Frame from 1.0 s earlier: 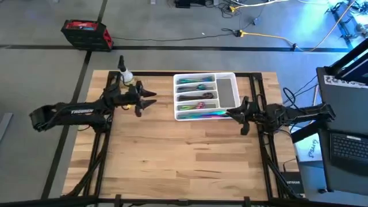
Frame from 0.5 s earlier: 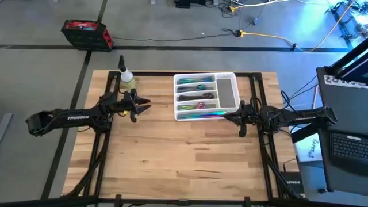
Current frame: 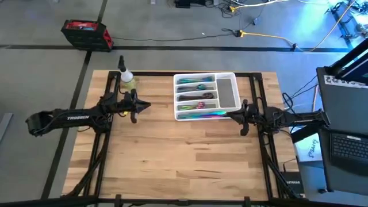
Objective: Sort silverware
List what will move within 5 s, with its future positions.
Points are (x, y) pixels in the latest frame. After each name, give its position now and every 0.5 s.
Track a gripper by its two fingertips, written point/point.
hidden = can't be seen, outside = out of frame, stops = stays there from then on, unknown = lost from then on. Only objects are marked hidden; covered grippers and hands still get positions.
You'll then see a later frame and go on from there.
left gripper: (151, 103)/(151, 105) (151, 105)/(151, 106) (149, 105)/(149, 106) (147, 107)/(147, 108) (146, 110)/(146, 111) stops
right gripper: (226, 114)/(226, 113) (227, 122)/(227, 121) stops

